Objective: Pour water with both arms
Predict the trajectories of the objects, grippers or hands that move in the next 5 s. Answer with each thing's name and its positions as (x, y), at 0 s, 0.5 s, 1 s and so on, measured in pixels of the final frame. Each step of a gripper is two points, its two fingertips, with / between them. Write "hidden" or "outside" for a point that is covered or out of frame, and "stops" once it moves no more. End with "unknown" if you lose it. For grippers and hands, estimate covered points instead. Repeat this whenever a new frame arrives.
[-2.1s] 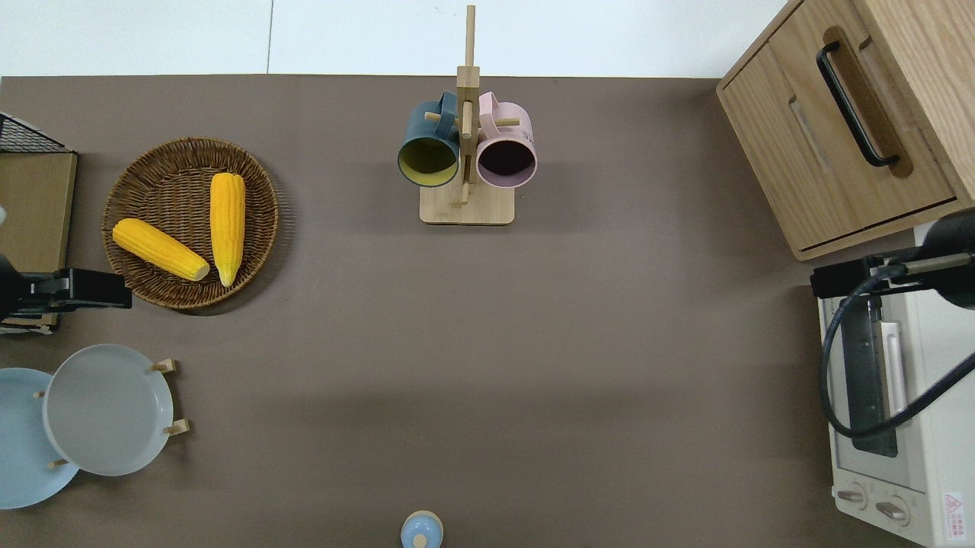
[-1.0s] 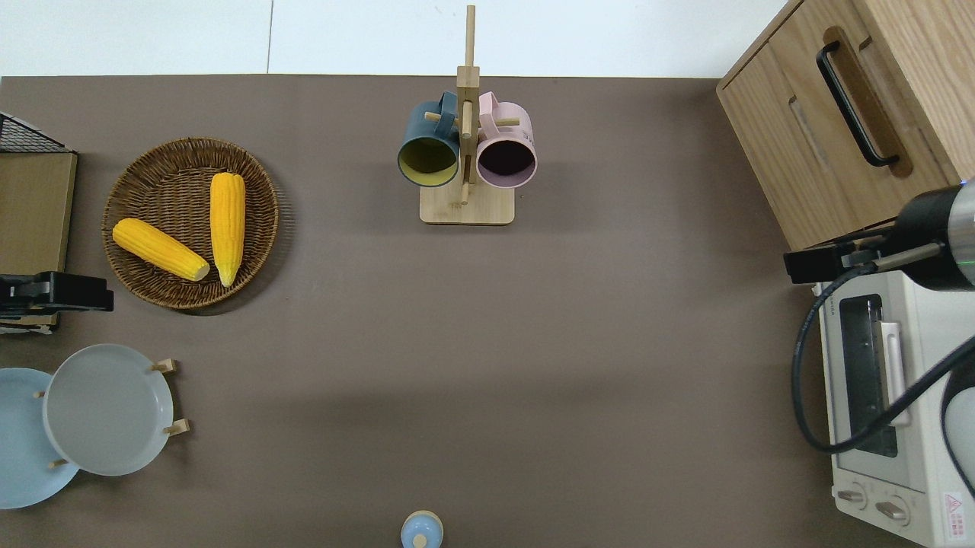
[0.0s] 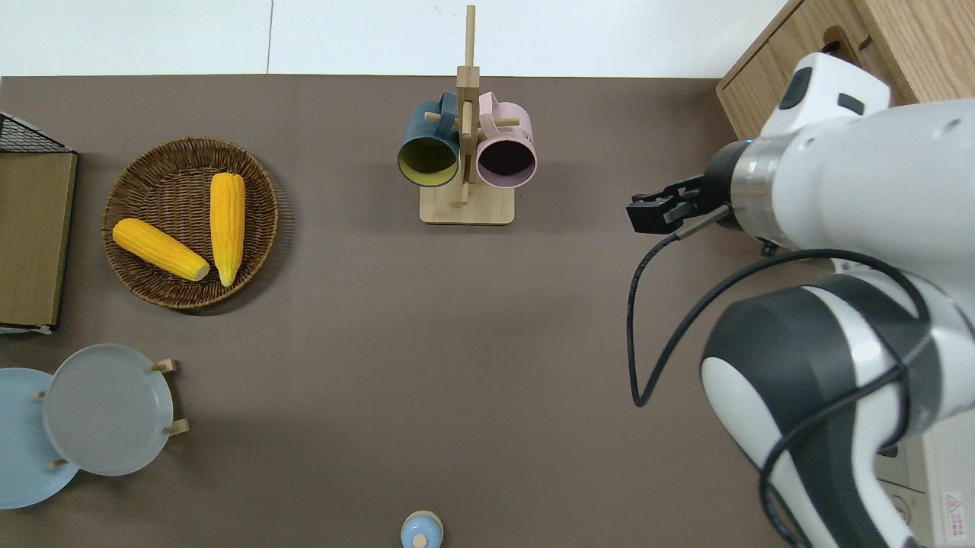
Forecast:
right gripper: (737, 198)/(762, 183) (647, 190)/(675, 178) (587, 189)/(617, 181) (565, 180)/(597, 173) (541, 169)/(573, 163) (536, 163)/(568, 157) (530, 160)/(562, 155) (523, 159)/(555, 154) (518, 158)/(549, 154) (518, 158)/(541, 156) (526, 158)/(536, 157)

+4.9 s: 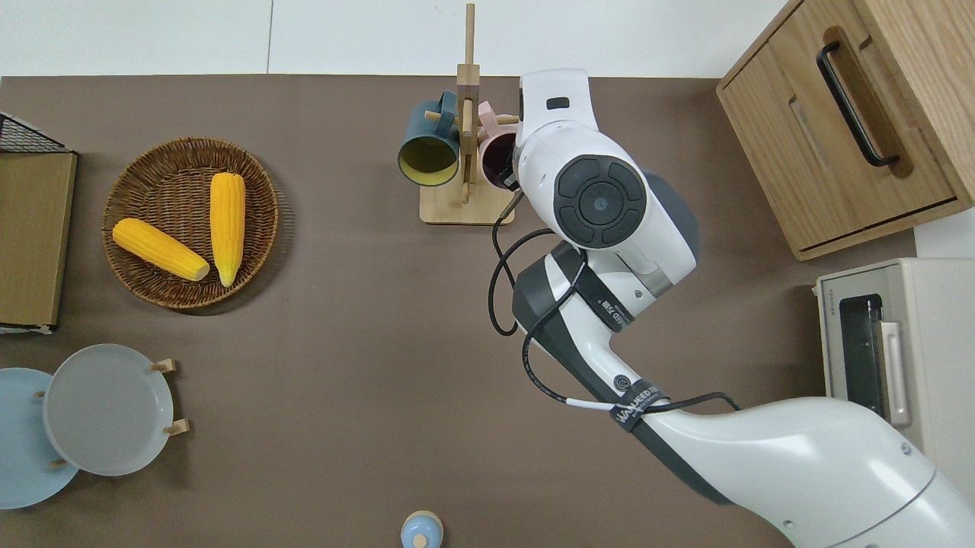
pink mug: (507, 151) (508, 151) (514, 151) (522, 151) (542, 150) (597, 147) (652, 172) (593, 236) (468, 296) (378, 355) (357, 355)
white bottle with clear end: hidden hidden hidden hidden hidden hidden hidden hidden hidden (26, 218) (60, 221)
left gripper: outside outside outside outside outside outside outside outside outside (12, 239)/(49, 204) (48, 246)/(88, 213)
right gripper: (526, 158)/(536, 157) (528, 158)/(536, 157) (534, 158)/(542, 157) (543, 158)/(551, 157) (563, 157)/(571, 156) (619, 154)/(627, 153) (677, 177)/(684, 175) (620, 239)/(628, 238) (492, 302)/(500, 301) (402, 359)/(410, 359) (379, 358)/(387, 358)

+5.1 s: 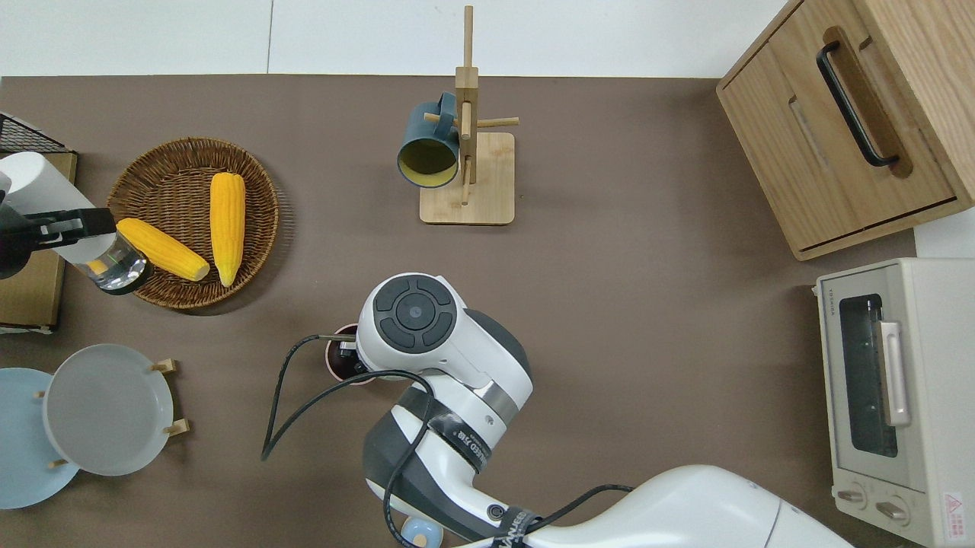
pink mug: (355, 352) (357, 338) (352, 325) (347, 321) stops
white bottle with clear end: (72, 222) (89, 225) (97, 229) (105, 230) (120, 230) (137, 234) (151, 250) (173, 280) (197, 311) (223, 339) (259, 355)
left gripper: (59, 248)/(101, 216) (76, 250)/(117, 219) (83, 253)/(124, 223) (91, 254)/(133, 224) (105, 253)/(146, 224) (121, 257)/(162, 228) (134, 273)/(176, 247) (158, 304)/(200, 278) (184, 336)/(226, 310) (211, 365)/(254, 340) (245, 379)/(289, 359)
right gripper: (376, 355)/(384, 355) (378, 342)/(385, 342) (371, 330)/(380, 330) (363, 325)/(378, 325) (356, 324)/(384, 324) (362, 316)/(394, 316) (450, 290)/(484, 290) (602, 270)/(633, 266) (762, 252)/(791, 242) (891, 237)/(918, 224) (897, 237)/(925, 224)

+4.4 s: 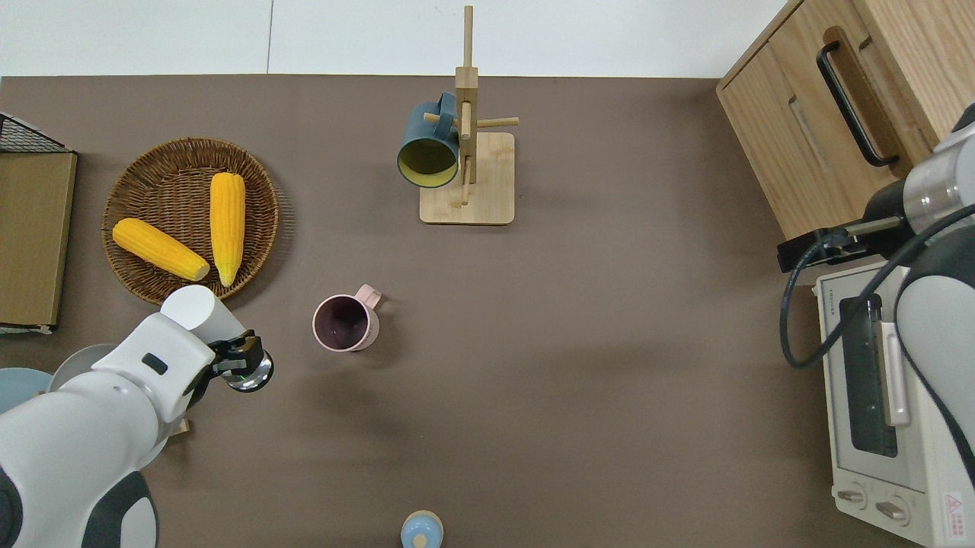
white bottle with clear end: (216, 336) (252, 352) (287, 367) (307, 375) (314, 379) (318, 378) (322, 375) (320, 373) stops
left gripper: (204, 362)/(247, 336) (238, 376)/(282, 355) (271, 390)/(317, 374) (289, 396)/(335, 383) (293, 390)/(341, 382) (297, 384)/(344, 378) (300, 380)/(347, 374) (297, 376)/(345, 372) (295, 371)/(343, 370) stops

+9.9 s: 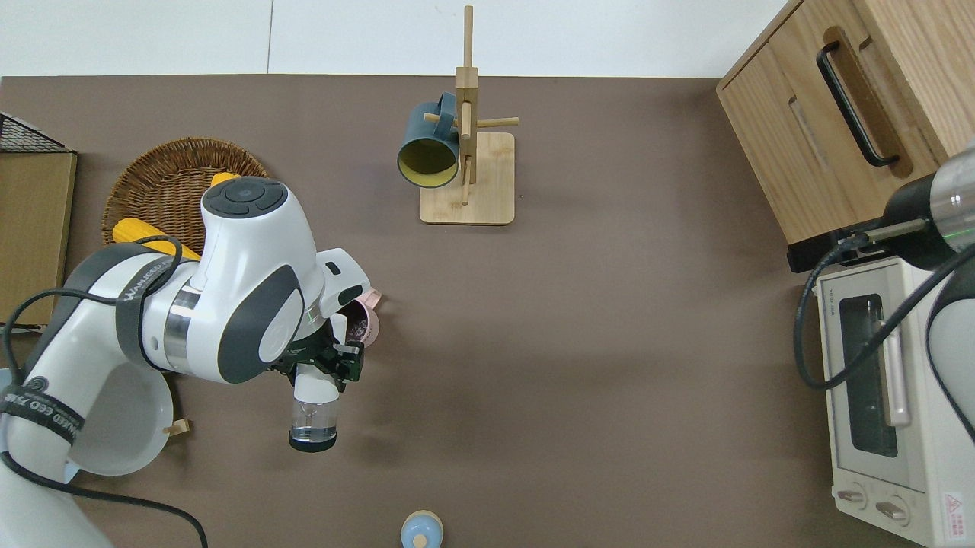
white bottle with clear end: (318, 373) (320, 375) (321, 377) (323, 379) (323, 379) (323, 377) (323, 377) (313, 388) (279, 345) (239, 289) (155, 226)
left gripper: (292, 367)/(343, 370) (294, 369)/(344, 372) (296, 371)/(346, 374) (297, 373)/(347, 376) (297, 373)/(348, 376) (299, 371)/(349, 374) (299, 373)/(348, 374) (290, 386)/(338, 385) (259, 353)/(306, 343) (224, 309)/(267, 288) (144, 253)/(184, 223)

